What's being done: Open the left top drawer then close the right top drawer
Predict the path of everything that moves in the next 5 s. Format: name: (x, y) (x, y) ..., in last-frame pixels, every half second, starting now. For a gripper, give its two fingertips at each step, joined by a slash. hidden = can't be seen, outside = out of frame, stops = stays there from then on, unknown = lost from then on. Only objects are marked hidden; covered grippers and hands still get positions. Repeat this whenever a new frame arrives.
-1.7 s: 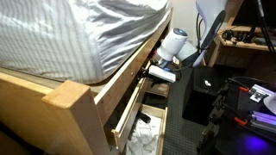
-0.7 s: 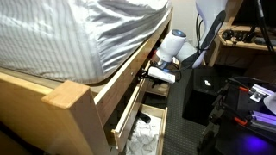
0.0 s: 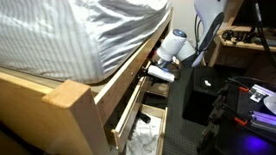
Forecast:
wooden drawer with dark clothes: (127, 107) (129, 107) (132, 108) (136, 108) (141, 109) (143, 109) (144, 110) stops
gripper: (151, 85)/(139, 81) (151, 86)/(139, 83) (168, 95)/(154, 95) (175, 94)/(161, 95) (183, 97)/(168, 98) (199, 87)/(181, 88) (211, 74)/(192, 77) (211, 71)/(192, 72) (215, 60)/(200, 56) (232, 49)/(220, 42) (234, 48)/(222, 41)

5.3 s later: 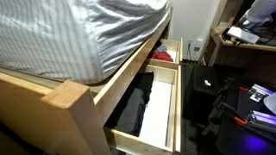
gripper: (237, 44)/(224, 39) (234, 56)/(221, 52) (235, 60)/(222, 56) (213, 58)/(201, 56) (205, 67)/(194, 65) (220, 68)/(209, 65) (223, 64)/(212, 60) (215, 58)/(205, 54) (215, 54)/(205, 51) (205, 52)/(196, 49) (193, 49)/(185, 45)

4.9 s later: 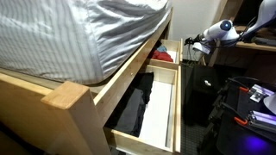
gripper: (193, 48)/(185, 45) (192, 55)/(184, 51) (191, 57)/(183, 53) (190, 59)/(182, 56) (190, 58)/(182, 56) (184, 39)/(177, 34) (184, 39)/(177, 33) (184, 39)/(177, 33) (186, 51)/(177, 46) (188, 54)/(179, 50) (192, 60)/(181, 56)

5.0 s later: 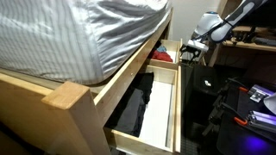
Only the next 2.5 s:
wooden drawer with red and blue clothes: (166, 53) (166, 53) (166, 53) (166, 53) (160, 53) (154, 53)
gripper: (192, 60)/(181, 56) (195, 61)/(185, 59) (196, 63)/(185, 60) (195, 64)/(184, 61) (179, 65)/(170, 61) (174, 65)/(166, 61)

